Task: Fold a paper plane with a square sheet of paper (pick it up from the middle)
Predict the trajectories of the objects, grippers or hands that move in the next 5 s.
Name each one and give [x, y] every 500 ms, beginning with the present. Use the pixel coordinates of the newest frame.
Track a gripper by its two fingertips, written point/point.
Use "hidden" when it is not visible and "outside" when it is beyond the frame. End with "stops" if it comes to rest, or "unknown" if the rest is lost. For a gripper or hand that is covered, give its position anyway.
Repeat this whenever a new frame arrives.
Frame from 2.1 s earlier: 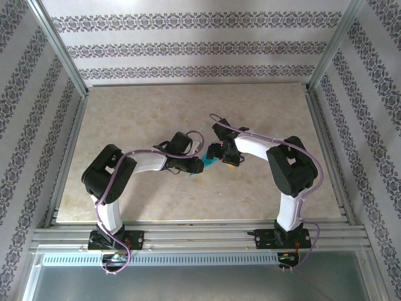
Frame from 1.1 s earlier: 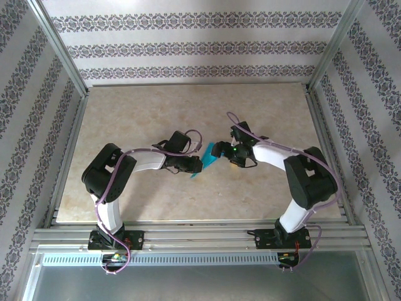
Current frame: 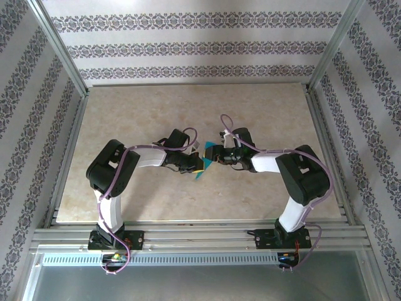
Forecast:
blue folded paper: [207, 156] [206, 156] [203, 153] [201, 151] [201, 150] [201, 151] [200, 152] [206, 150] [217, 147] [219, 149] [222, 151]
robot's left gripper: [203, 170]/[204, 169] [202, 170]/[205, 169] [199, 167]/[203, 166] [194, 167]/[200, 169] [195, 160]/[200, 161] [194, 160]/[196, 161] [193, 162]/[195, 162] [191, 155]/[199, 157] [201, 158]/[209, 166] [208, 160]/[215, 171] [207, 161]/[210, 166]
robot's right gripper: [203, 154]/[209, 157] [201, 153]/[207, 155] [200, 151]/[205, 153] [201, 149]/[206, 152] [207, 153]/[214, 156] [207, 154]/[212, 157] [205, 154]/[209, 156] [210, 150]/[210, 150] [221, 152]/[221, 152] [221, 154]/[222, 154] [220, 155]/[220, 156]

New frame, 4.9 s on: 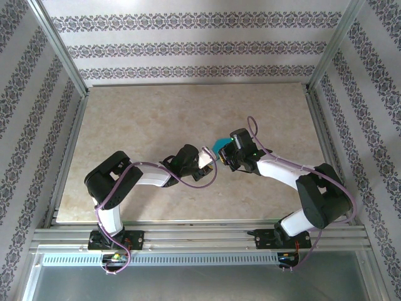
blue folded paper: [222, 150] [222, 152] [222, 157] [222, 159] stops
robot's left gripper: [207, 161]/[211, 167] [208, 163]/[209, 165] [210, 167]/[211, 167] [210, 170]/[210, 170] stops
robot's right gripper: [220, 155]/[220, 156] [218, 157]/[219, 159] [225, 147]/[231, 160] [227, 145]/[236, 157] [220, 148]/[227, 157] [220, 154]/[227, 160] [221, 158]/[223, 160] [215, 158]/[217, 159] [217, 161]/[218, 162] [218, 163]/[219, 163] [220, 160]/[222, 162]

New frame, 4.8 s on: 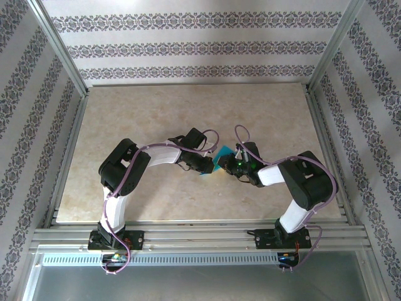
blue folded paper: [221, 160] [221, 159] [220, 159] [220, 159] [216, 159] [210, 158] [206, 156] stops
robot's left gripper: [210, 171]/[212, 171] [210, 171]/[212, 171] [210, 171]/[212, 171] [210, 171]/[212, 171] [203, 172]/[207, 173] [192, 167]/[199, 167] [197, 170]/[201, 169] [198, 170]/[201, 169] [200, 171]/[202, 171] stops
robot's right gripper: [218, 162]/[220, 163] [221, 161]/[223, 163] [218, 162]/[219, 163] [216, 165]/[216, 165] [213, 165]/[214, 166] [207, 164]/[208, 164] [205, 163]/[206, 163] stops

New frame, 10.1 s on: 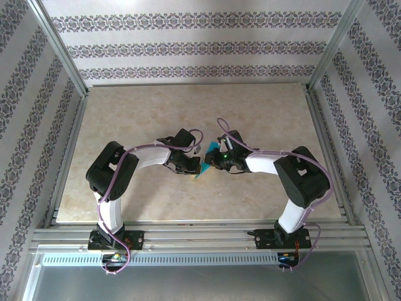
robot's left gripper: [198, 174]/[199, 174] [198, 174]/[199, 174] [191, 170]/[195, 170] [201, 170]/[201, 169] [199, 173]/[199, 173] [197, 175]/[197, 175] [195, 179]/[195, 179] [190, 183]/[190, 183] [198, 176]/[198, 176] [195, 179]/[195, 179] [195, 172]/[195, 172]

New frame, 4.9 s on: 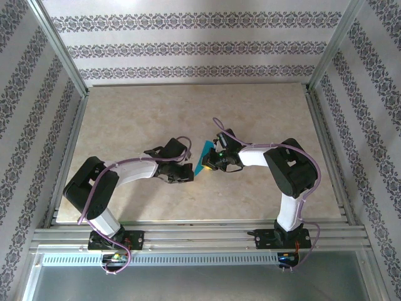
robot's left gripper: [192, 180]/[192, 180] [199, 170]/[199, 170] [198, 172]/[198, 172] [197, 173]/[197, 173] [196, 174]/[196, 174] [196, 174]/[196, 174] [195, 175]/[196, 175] [195, 175]/[195, 175] [195, 175]/[195, 175] [193, 174]/[196, 174] [160, 150]/[176, 147]
robot's right gripper: [203, 165]/[204, 165] [203, 165]/[204, 165] [204, 163]/[204, 164] [206, 155]/[206, 155] [204, 159]/[204, 159] [218, 146]/[218, 146] [216, 145]/[216, 145] [202, 166]/[202, 166] [215, 155]/[215, 155] [236, 135]/[238, 137] [214, 151]/[225, 157]

